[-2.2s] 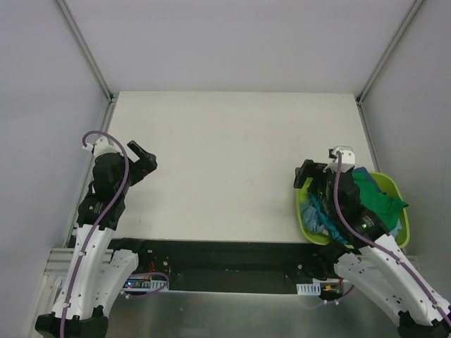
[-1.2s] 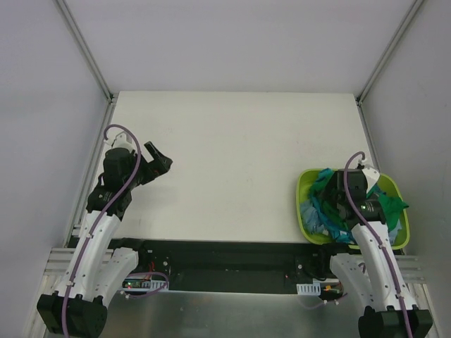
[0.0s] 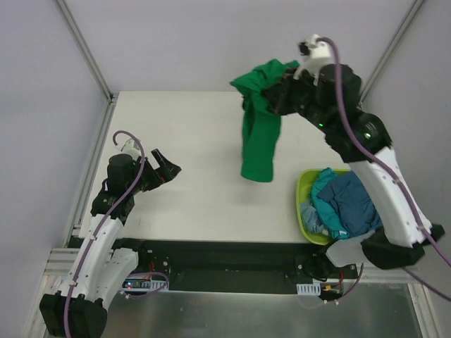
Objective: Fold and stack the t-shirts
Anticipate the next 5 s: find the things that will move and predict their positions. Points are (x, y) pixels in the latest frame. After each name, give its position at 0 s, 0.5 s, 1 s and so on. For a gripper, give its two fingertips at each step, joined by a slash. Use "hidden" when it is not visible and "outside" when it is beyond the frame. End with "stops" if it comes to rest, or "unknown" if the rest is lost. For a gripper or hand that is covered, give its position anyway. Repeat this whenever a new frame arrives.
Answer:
green t-shirt: (262, 116) (211, 148) (223, 178) (224, 178) (224, 174) (218, 158) (207, 136) (202, 150) (216, 164) (230, 179) (228, 179)
robot's left gripper: (160, 176)/(179, 167) (150, 179)/(168, 166) (160, 197)/(179, 184) (174, 198)/(188, 192) (180, 189)/(181, 189) (159, 146)/(160, 146) (88, 97)/(89, 97) (129, 42)/(130, 42) (170, 106)/(193, 106) (188, 142)/(210, 137) (193, 189)/(214, 182)
robot's right gripper: (266, 91)/(266, 91) (253, 131)/(274, 131) (251, 154)/(272, 146) (239, 160)/(253, 146) (249, 156)/(251, 153) (263, 126)/(263, 126) (301, 106)/(301, 106) (303, 75)/(303, 75) (276, 130)/(295, 132) (262, 136)/(284, 132) (264, 156)/(281, 156)

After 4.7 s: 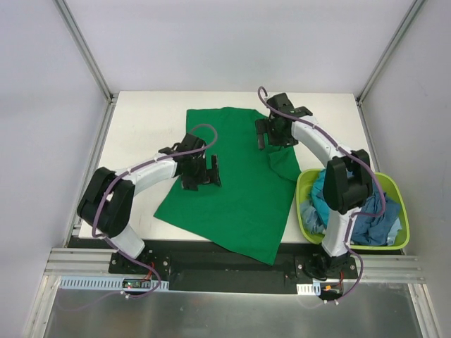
green t-shirt: (234, 183) (223, 176) (213, 169) (214, 166) (215, 164) (218, 166) (217, 167) (221, 166) (224, 162) stops
robot's left gripper: (198, 187)/(220, 183) (186, 184)/(206, 175) (159, 163)/(177, 150) (161, 164)/(179, 151) (166, 170)/(183, 156) (179, 133)/(194, 120) (159, 152)/(178, 140) (156, 169)/(175, 157) (152, 165)/(171, 152) (131, 209)/(146, 189) (137, 201)/(143, 192)
robot's right gripper: (263, 149)/(285, 146) (276, 157)/(278, 157) (311, 151)/(317, 153) (271, 135)/(292, 136) (248, 150)/(267, 152) (240, 189)/(261, 191) (250, 157)/(270, 160) (260, 146)/(279, 151) (263, 138)/(282, 140) (255, 174)/(275, 169) (255, 193)/(275, 187)

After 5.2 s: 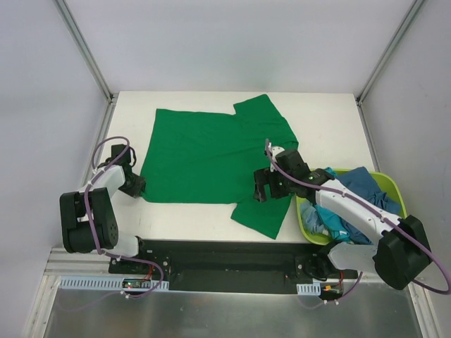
green t-shirt: (224, 162) (224, 162) (224, 162) (224, 163) (223, 161) (224, 154) (224, 148) stops
robot's left gripper: (140, 195)/(142, 191) (143, 191)/(144, 191) (143, 192)/(144, 191) (143, 195)/(144, 194) (142, 191)/(143, 190) (146, 172)/(146, 172) (150, 161)/(150, 160) (148, 162)/(151, 157) (138, 153)/(152, 134) (158, 168)/(174, 153) (155, 170)/(172, 155)
robot's right gripper: (255, 196)/(275, 190) (250, 229)/(267, 215) (255, 238)/(267, 227) (263, 230)/(263, 230) (267, 216)/(267, 216) (275, 173)/(275, 173) (277, 154)/(277, 154) (275, 143)/(278, 142) (266, 142)/(287, 142) (243, 155)/(261, 161) (236, 147)/(252, 154)

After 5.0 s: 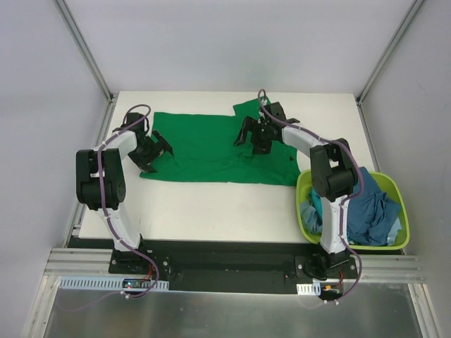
green t-shirt: (224, 146) (223, 148) (222, 150) (218, 166) (214, 187) stops
robot's left gripper: (155, 170)/(172, 155) (150, 170)/(168, 155) (159, 166)/(177, 153) (150, 194)/(170, 180) (140, 209)/(160, 194) (136, 158)/(155, 142) (136, 148)/(151, 135) (146, 145)/(151, 140) (146, 146)/(147, 146) (138, 152)/(144, 148) (137, 148)/(143, 144)
robot's right gripper: (234, 145)/(251, 151) (235, 131)/(253, 136) (250, 169)/(269, 173) (252, 197)/(272, 199) (257, 213)/(279, 214) (259, 144)/(281, 148) (250, 121)/(269, 126) (246, 123)/(263, 128) (248, 128)/(258, 130) (255, 131)/(255, 131) (254, 132)/(254, 132)

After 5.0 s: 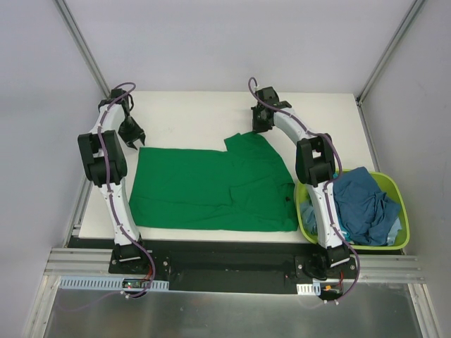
green t-shirt: (214, 187) (214, 187) (213, 188) (213, 193) (212, 198) (212, 202) (212, 202) (213, 199) (227, 182) (236, 175) (236, 175)
robot's left gripper: (137, 148)/(143, 145) (143, 147)/(143, 147) (146, 145)/(146, 145) (145, 165)/(146, 165) (134, 166)/(135, 165) (128, 178)/(133, 174) (129, 178)/(146, 161) (152, 194)/(170, 179) (182, 213)/(201, 201) (190, 209)/(211, 200) (181, 219)/(200, 213)
robot's right gripper: (254, 132)/(254, 132) (254, 135)/(254, 135) (255, 137)/(255, 137) (266, 163)/(266, 163) (276, 179)/(276, 179) (276, 198)/(277, 198) (260, 202)/(279, 196) (245, 200)/(266, 201) (238, 136)/(255, 141) (237, 116)/(255, 115) (224, 229)/(238, 211)

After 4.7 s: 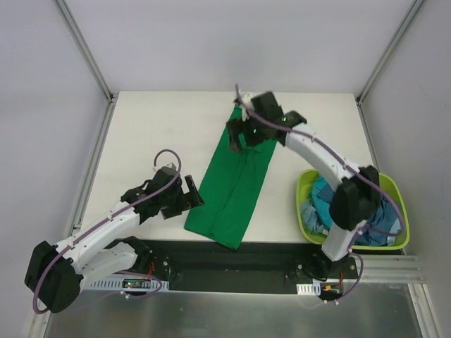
robot's left gripper: (182, 211)/(203, 202) (183, 224)/(198, 220) (191, 224)/(197, 221) (192, 221)/(193, 221) (186, 211)/(187, 210) (208, 169)/(208, 169) (216, 156)/(217, 155) (204, 157)/(225, 153) (179, 175)/(202, 169) (165, 190)/(188, 182) (171, 192)/(192, 184)
robot's right gripper: (231, 148)/(250, 140) (220, 242)/(230, 227) (222, 240)/(229, 230) (222, 239)/(222, 239) (214, 231)/(214, 231) (240, 192)/(240, 192) (249, 173)/(249, 173) (252, 163)/(265, 158) (230, 178)/(246, 169) (212, 155)/(230, 151) (228, 173)/(244, 162)

